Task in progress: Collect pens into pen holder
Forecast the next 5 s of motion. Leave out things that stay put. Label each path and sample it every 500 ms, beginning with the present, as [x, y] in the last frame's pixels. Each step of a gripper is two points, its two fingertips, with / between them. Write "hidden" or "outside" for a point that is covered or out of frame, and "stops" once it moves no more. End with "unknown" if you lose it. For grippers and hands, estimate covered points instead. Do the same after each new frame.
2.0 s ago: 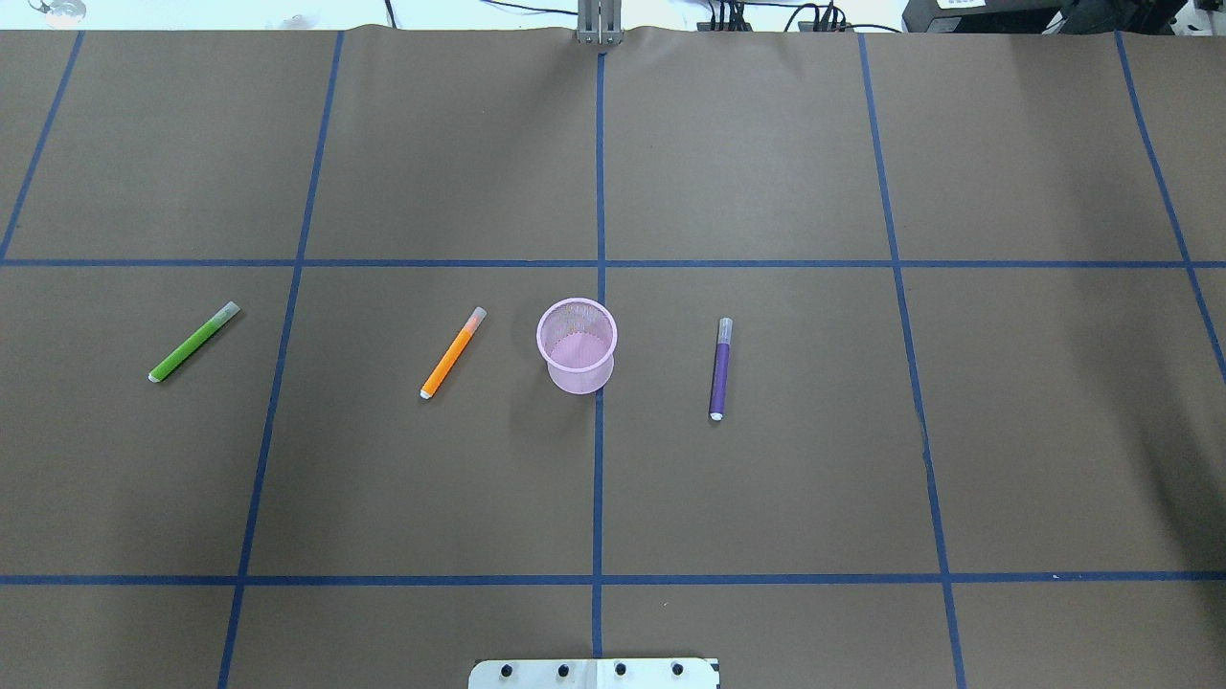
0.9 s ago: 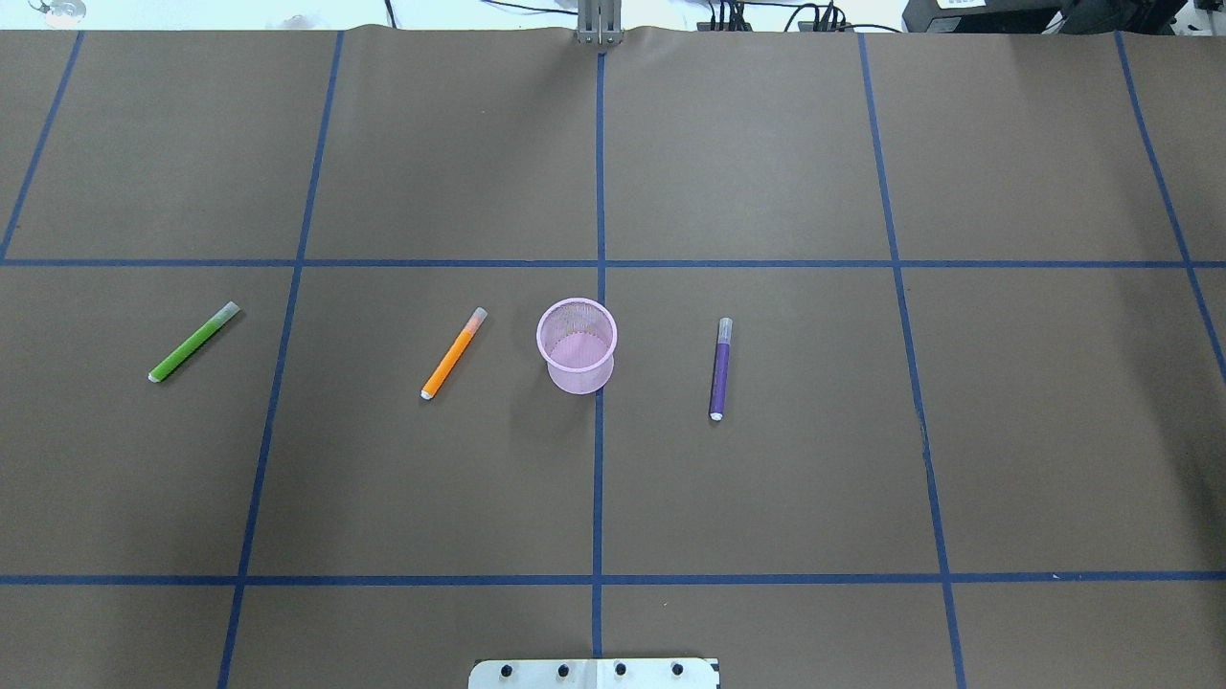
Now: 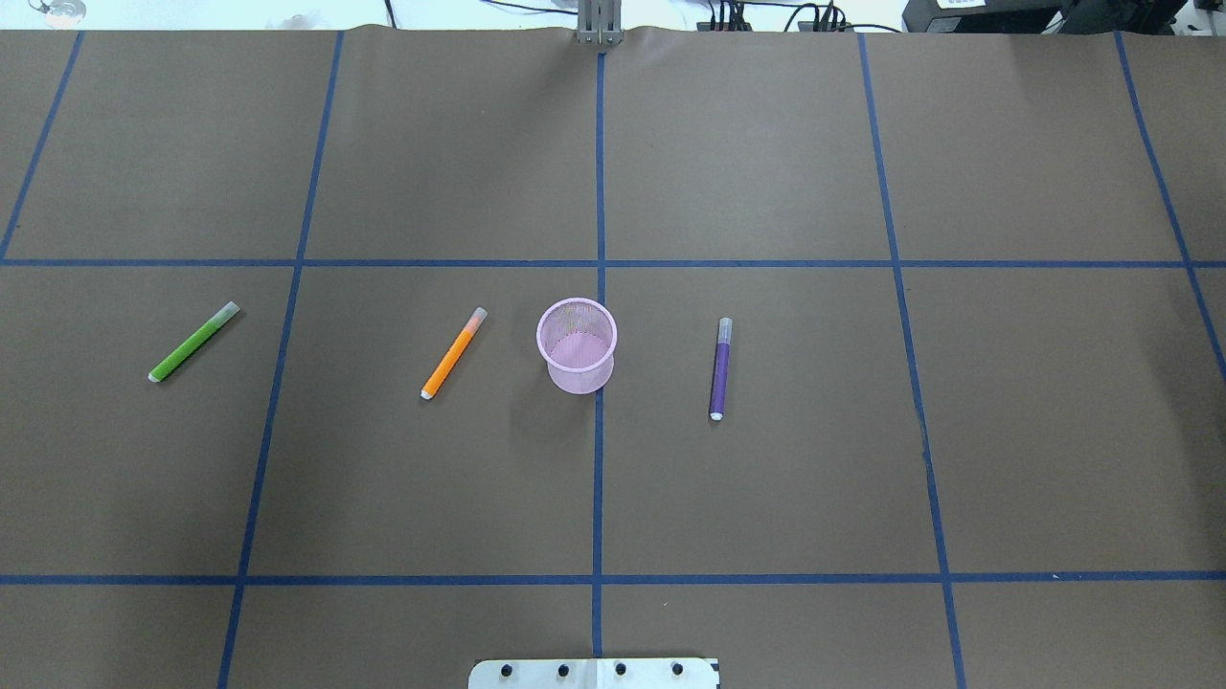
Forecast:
yellow highlighter pen: hidden hidden hidden hidden hidden hidden [1153, 251] [905, 252] [671, 254] [600, 278] [593, 323]
robot's right gripper: outside outside outside outside outside outside [1153, 226]/[1164, 224] [906, 187]/[917, 187] [671, 234]/[684, 235] [595, 259]/[609, 261] [584, 279]/[612, 281]

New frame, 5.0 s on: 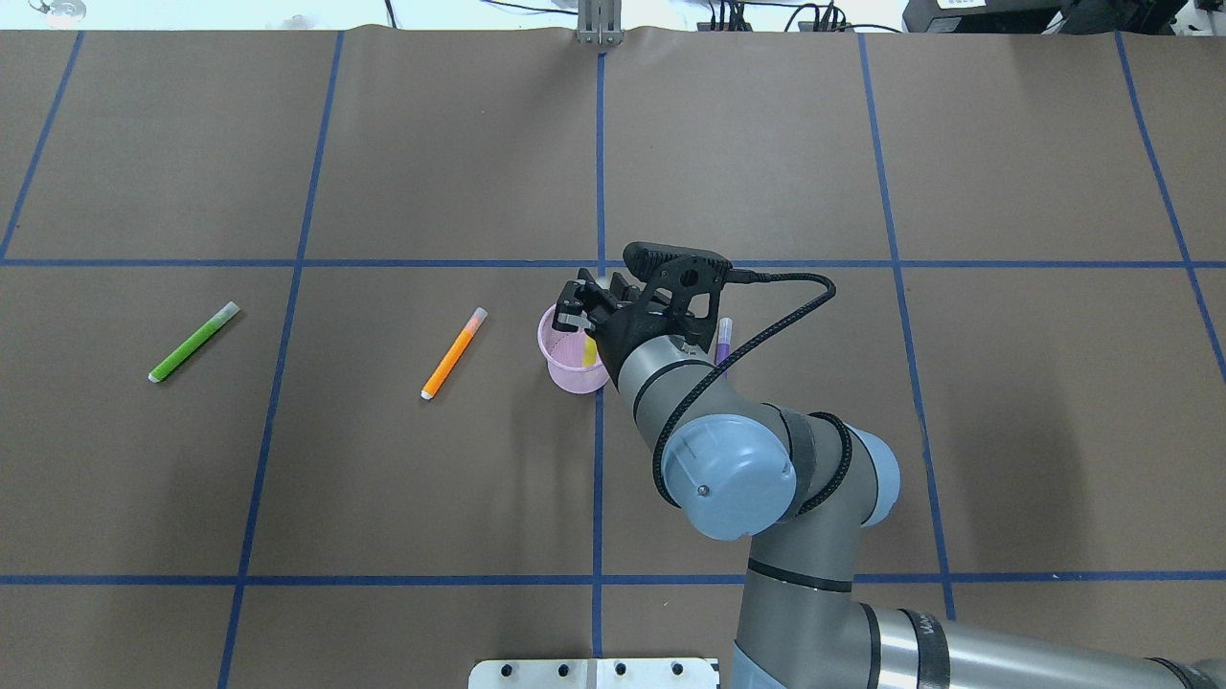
yellow highlighter pen: [596, 322] [570, 333] stops
green highlighter pen: [193, 343] [193, 343] [193, 343] [193, 343] [193, 343] [193, 343] [196, 341] [235, 318] [337, 285] [487, 286] [602, 312]
robot's left gripper: outside [33, 304]/[86, 332] [112, 292]/[162, 335] [171, 306]/[206, 349] [178, 315]/[208, 353] [189, 317]/[213, 347] [196, 329]/[206, 342] [237, 314]/[245, 321] [394, 259]/[404, 266] [553, 293]/[564, 302] [610, 295]/[622, 303]
robot's right gripper: [586, 278]/[609, 281] [564, 275]/[639, 284] [653, 281]/[723, 291] [790, 263]/[857, 278] [902, 258]/[967, 271] [908, 259]/[972, 271] [907, 258]/[971, 270] [914, 251]/[978, 265] [946, 236]/[1010, 254] stops

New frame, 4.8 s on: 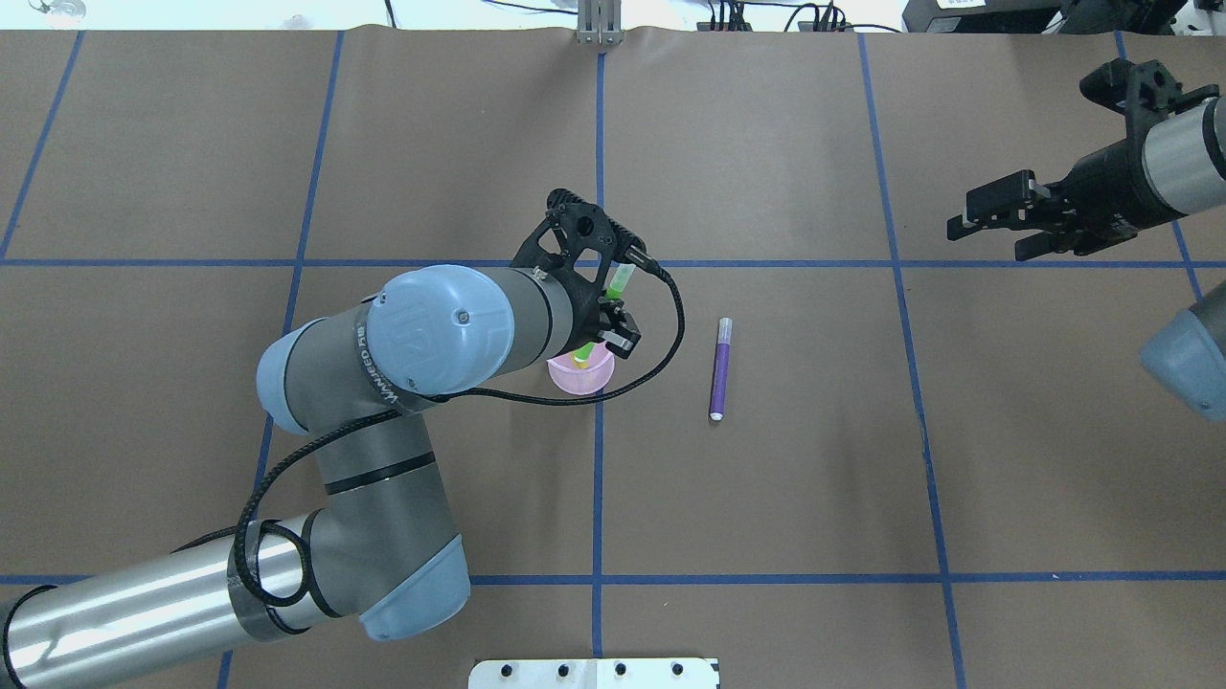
green highlighter pen: [605, 308] [595, 318] [585, 328] stops
purple highlighter pen: [720, 369] [720, 369] [720, 369] [720, 369] [720, 369] [720, 369] [720, 369] [720, 369] [720, 367] [717, 341] [710, 317]
robot's left gripper: [601, 297]/[613, 305] [598, 282]/[624, 301] [496, 259]/[547, 293] [409, 254]/[461, 286] [370, 265]/[422, 295] stops
robot's right gripper: [951, 233]/[1015, 252] [937, 233]/[1001, 252] [846, 277]/[911, 293] [740, 315]/[805, 341] [687, 321]/[750, 347] [685, 335]/[741, 357] [695, 346]/[740, 363] [704, 352]/[742, 366] [709, 357]/[739, 368] [713, 355]/[727, 360] [706, 278]/[718, 282]

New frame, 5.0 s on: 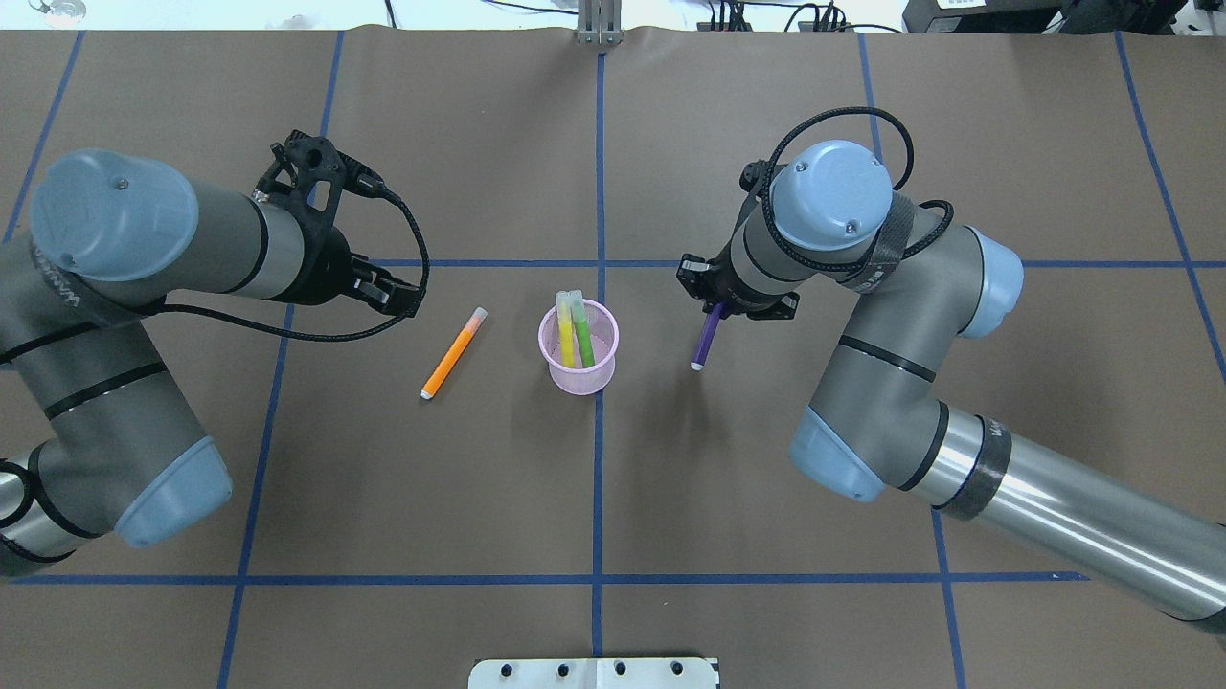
purple highlighter pen: [715, 318] [664, 315] [613, 313] [578, 332] stops
robot's left gripper: [366, 266]/[420, 297] [364, 264]/[419, 294] [362, 263]/[417, 294] [359, 264]/[414, 295] [378, 281]/[431, 309] [410, 300]/[454, 332] [417, 311]/[461, 343] [430, 328]/[474, 355] [436, 336]/[477, 362] [439, 341]/[472, 361] [451, 348]/[461, 354]
robot's right gripper: [707, 285]/[720, 289] [665, 241]/[679, 247] [617, 272]/[631, 277] [597, 286]/[629, 295] [639, 274]/[716, 297] [777, 277]/[853, 291] [796, 283]/[872, 294] stops

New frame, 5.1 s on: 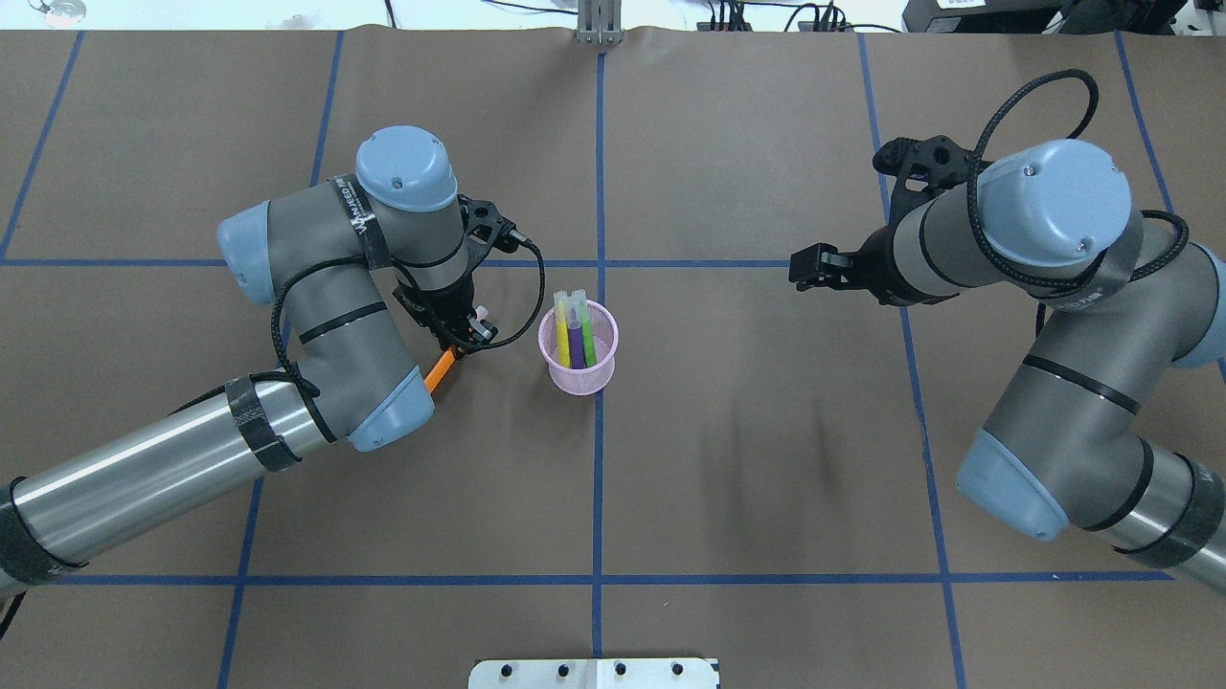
orange highlighter pen: [450, 354] [509, 300] [543, 304] [572, 317] [600, 329] stops
robot's left gripper: [453, 346]/[463, 352] [506, 299]/[519, 304] [567, 252]/[580, 257] [592, 277]/[604, 282] [575, 278]/[614, 294] [531, 264]/[602, 292] [274, 245]/[345, 265] outside/[14, 261] outside outside outside
robot's right gripper: [803, 284]/[879, 295] [803, 278]/[879, 291] [802, 276]/[878, 289] [800, 273]/[876, 286] [800, 272]/[877, 286] [820, 270]/[896, 282] [972, 250]/[1047, 257] [1192, 228]/outside outside outside outside

